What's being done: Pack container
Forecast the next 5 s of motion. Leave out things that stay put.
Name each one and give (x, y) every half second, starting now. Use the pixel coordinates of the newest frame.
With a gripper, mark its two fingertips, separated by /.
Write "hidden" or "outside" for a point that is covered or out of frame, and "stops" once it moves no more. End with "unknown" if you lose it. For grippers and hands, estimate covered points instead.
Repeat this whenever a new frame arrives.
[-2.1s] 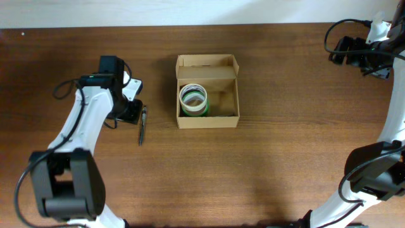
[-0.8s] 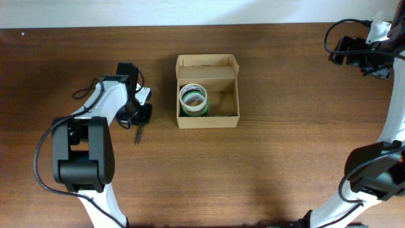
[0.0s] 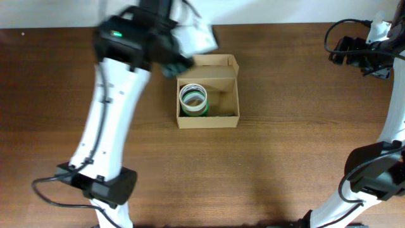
dark pen: hidden hidden (214, 111) (214, 114) (216, 117) stops
robot's left gripper: (191, 57)/(192, 57) (211, 106)/(211, 106) (212, 111)/(212, 111) (211, 112)/(211, 120) (212, 87)/(217, 105) (135, 41)/(135, 41) (146, 66)/(146, 66) (165, 73)/(165, 73) (184, 76)/(184, 76) (182, 76)/(182, 76) (186, 73)/(186, 73)
robot's right gripper: (330, 58)/(360, 67) (330, 58)/(360, 67) (330, 58)/(360, 67) (330, 58)/(360, 67) (332, 52)/(363, 61) (328, 50)/(348, 57) (298, 68)/(298, 68) (248, 87)/(248, 87) (242, 81)/(242, 81) (238, 81)/(238, 81) (235, 74)/(235, 74)

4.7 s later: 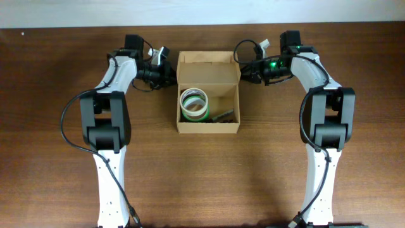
cardboard box with hinged lid: (208, 92) (208, 89) (210, 87) (212, 111) stops
robot's left gripper: (183, 79)/(183, 79) (186, 68)/(186, 68) (183, 54)/(183, 54) (183, 60)/(183, 60) (178, 83)/(178, 83) (176, 110)/(176, 110) (183, 118)/(183, 118) (183, 114)/(183, 114) (123, 37)/(138, 41) (63, 94)/(93, 96) (74, 142)/(116, 142)
robot's right gripper: (236, 75)/(236, 75) (234, 74)/(234, 74) (235, 72)/(235, 72) (246, 59)/(246, 59) (244, 95)/(244, 95) (245, 108)/(245, 108) (240, 124)/(241, 124) (240, 116)/(240, 116) (280, 48)/(280, 48) (343, 116)/(343, 116) (317, 170)/(362, 165)

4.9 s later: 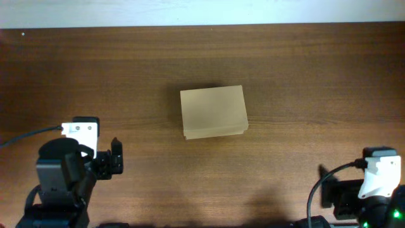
robot's left gripper: (73, 141)/(115, 141) (74, 143)/(116, 143) (74, 143)/(116, 143) (74, 143)/(116, 143) (74, 143)/(116, 143) (74, 143)/(116, 143) (74, 143)/(116, 143) (56, 120)/(102, 113) (76, 136)/(115, 129) (85, 143)/(122, 137) (88, 145)/(124, 140)
robot's right gripper: (318, 168)/(361, 164) (317, 170)/(362, 166) (336, 144)/(384, 149) (311, 143)/(348, 149) (301, 149)/(335, 154) (299, 151)/(331, 156) stops

